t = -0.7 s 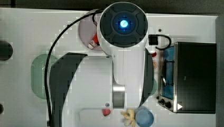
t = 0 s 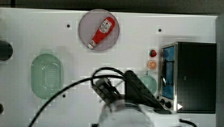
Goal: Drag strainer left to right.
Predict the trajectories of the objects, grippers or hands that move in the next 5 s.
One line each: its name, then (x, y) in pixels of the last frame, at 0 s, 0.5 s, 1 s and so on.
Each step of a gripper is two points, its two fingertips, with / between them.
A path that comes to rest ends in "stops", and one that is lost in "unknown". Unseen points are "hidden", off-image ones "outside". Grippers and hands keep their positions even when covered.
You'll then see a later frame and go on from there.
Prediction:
green oval strainer: (47, 76) (47, 76) (47, 76) (47, 76) (54, 75) (63, 75) (71, 76) (87, 76) (105, 76) (120, 75) (120, 75)
gripper: (127, 107)/(107, 84) (74, 84)/(61, 66) (46, 93)/(41, 77) (49, 86)/(48, 71) (64, 81)/(65, 67) (69, 82)/(70, 68) (82, 83)/(84, 69) (102, 80)/(103, 66) (120, 83)/(122, 69) (128, 83)/(128, 69) (127, 84)/(125, 70)

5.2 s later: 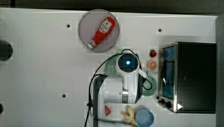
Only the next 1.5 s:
gripper: (127, 83)/(123, 68) (137, 80)/(125, 61) (144, 89)/(124, 68) (139, 86)/(121, 67)

